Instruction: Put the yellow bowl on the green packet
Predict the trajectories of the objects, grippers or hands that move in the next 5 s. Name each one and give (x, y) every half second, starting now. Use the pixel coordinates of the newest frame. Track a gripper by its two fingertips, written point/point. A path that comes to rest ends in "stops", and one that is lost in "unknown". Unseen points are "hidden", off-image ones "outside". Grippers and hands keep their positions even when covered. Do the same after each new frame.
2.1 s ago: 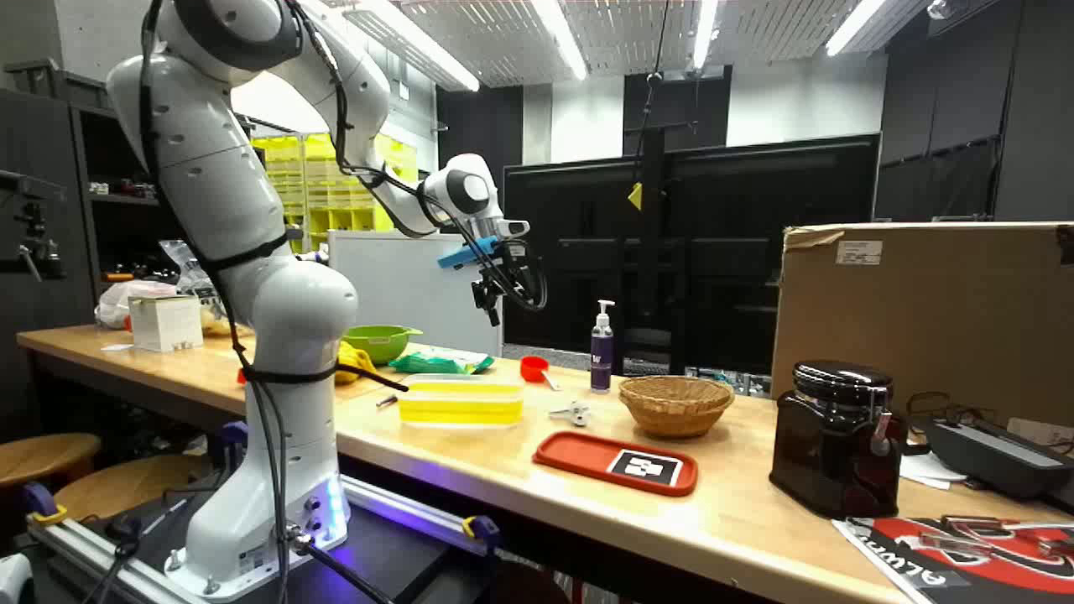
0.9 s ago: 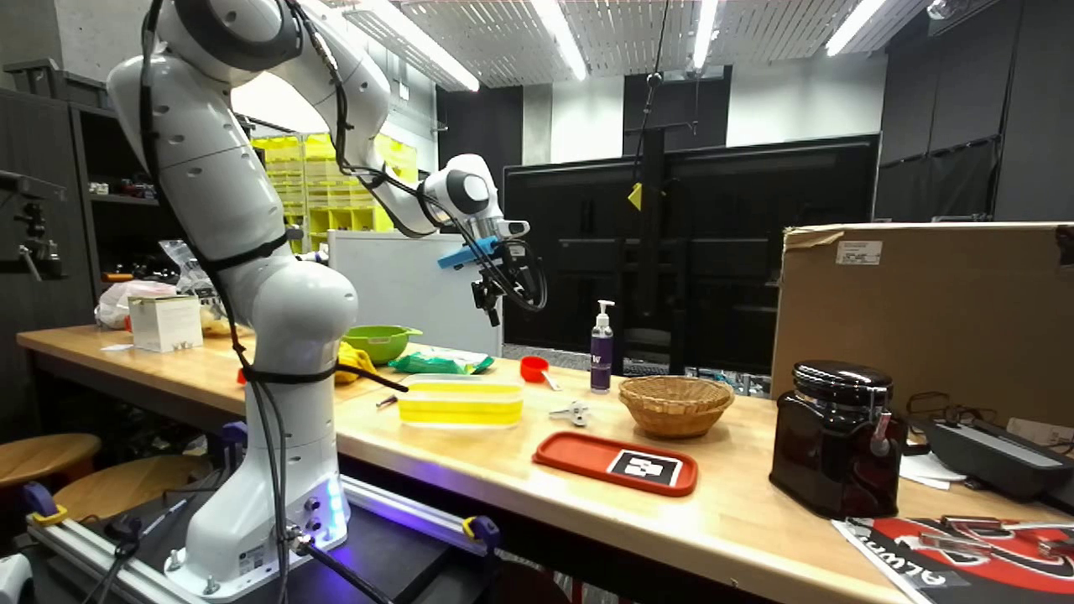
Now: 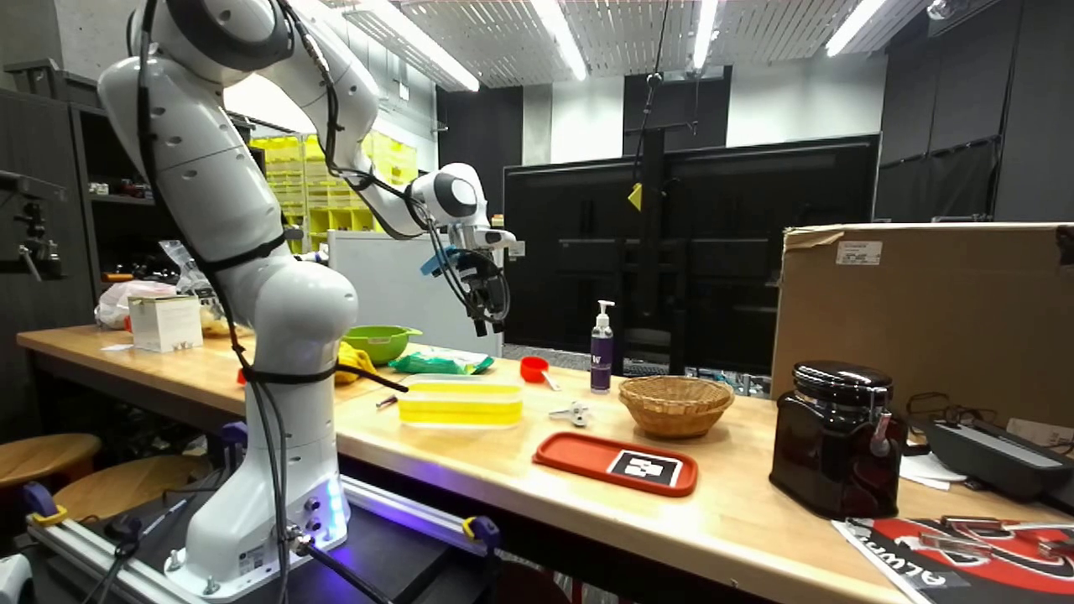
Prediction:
yellow rectangular bowl: (461, 403) (461, 403) (461, 403) (461, 403) (461, 403) (461, 403) (466, 400) (471, 396) (474, 391) (477, 386) (486, 354)
gripper: (499, 332)/(482, 336) (466, 348)/(460, 349) (467, 348)/(461, 349) (469, 353)/(463, 352) (469, 368)/(464, 364) (471, 387)/(466, 379) (472, 407)/(466, 396) (475, 404)/(471, 399) (475, 399)/(474, 399) (476, 393)/(476, 393) (483, 367)/(483, 367)

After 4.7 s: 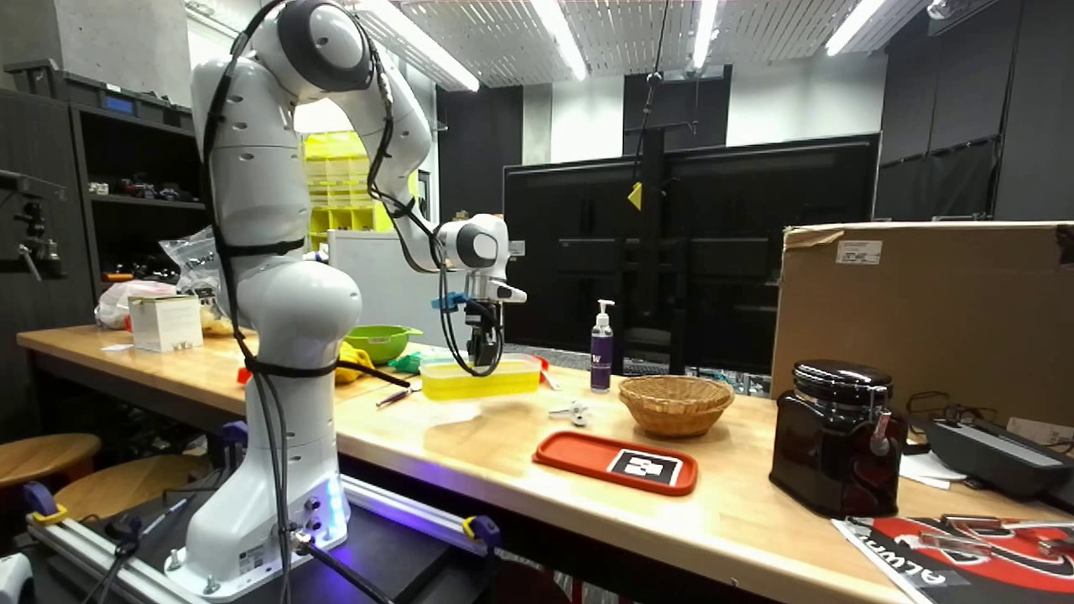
yellow rectangular bowl: (480, 376) (488, 344) (488, 320) (477, 322) (466, 323) (455, 325) (448, 332) (447, 336) stops
gripper: (479, 387)/(478, 386) (486, 355)/(485, 355) (483, 332)/(482, 332) (472, 327)/(471, 327) (459, 330)/(458, 330) (444, 335)/(443, 335) (437, 343)/(436, 344) (435, 349)/(434, 349) stops

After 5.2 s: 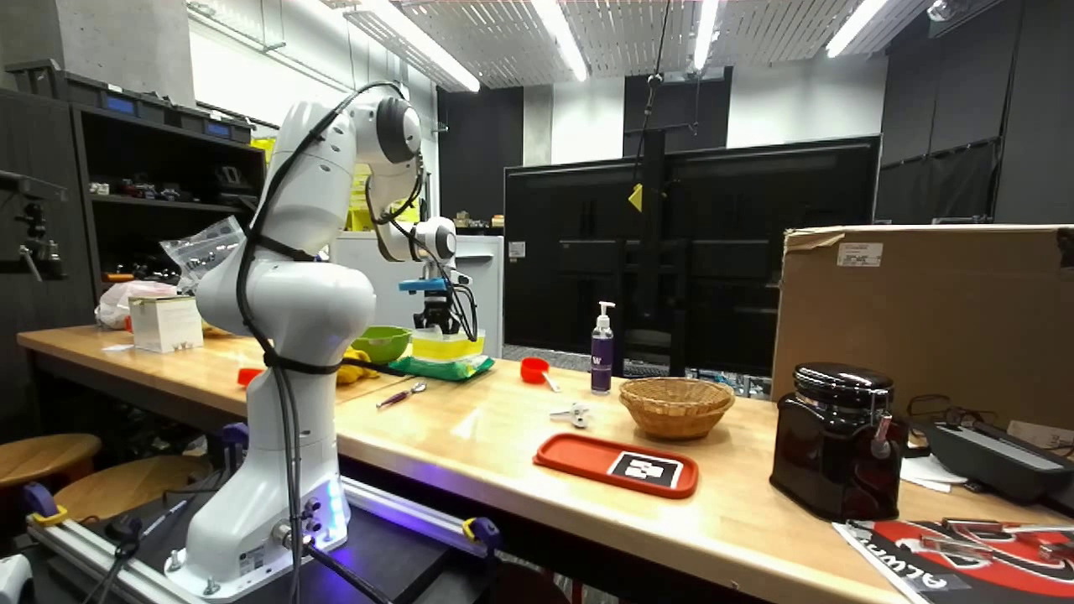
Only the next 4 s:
gripper: (445, 351)/(429, 350) (452, 346)/(425, 345) (463, 340)/(436, 342) (475, 316)/(449, 318) (484, 292)/(458, 293) (486, 293)/(461, 294) (464, 306)/(441, 307) (429, 314)/(407, 315) (403, 326)/(382, 326)

